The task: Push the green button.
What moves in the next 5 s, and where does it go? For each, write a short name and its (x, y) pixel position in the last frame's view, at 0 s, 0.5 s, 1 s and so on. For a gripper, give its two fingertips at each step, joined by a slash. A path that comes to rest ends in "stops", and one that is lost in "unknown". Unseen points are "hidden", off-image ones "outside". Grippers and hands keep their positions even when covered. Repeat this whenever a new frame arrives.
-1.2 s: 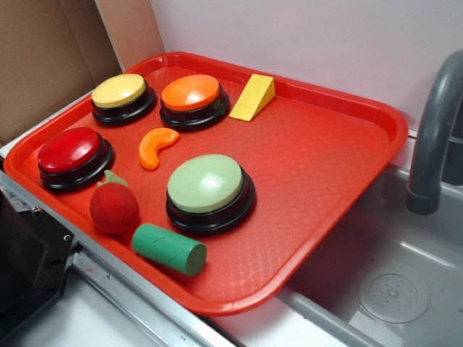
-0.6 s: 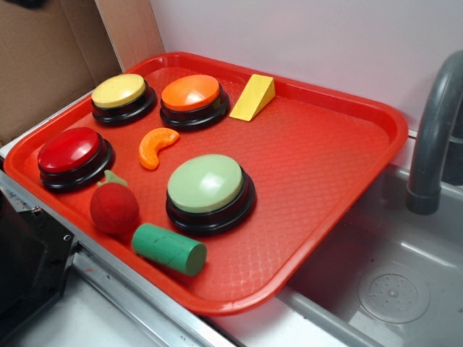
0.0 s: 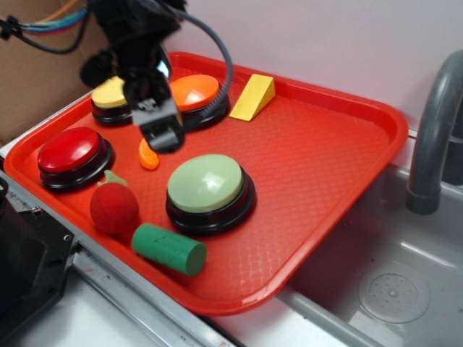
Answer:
robot's right gripper: (168, 86)/(178, 136) (187, 147)/(200, 183) (220, 158)/(232, 197) (203, 111)/(215, 152) (210, 165)/(223, 206) (204, 171)/(219, 213) (205, 169)/(221, 210) (210, 169)/(231, 207) (173, 122)/(194, 160) (159, 105)/(181, 140) (132, 89)/(157, 118)

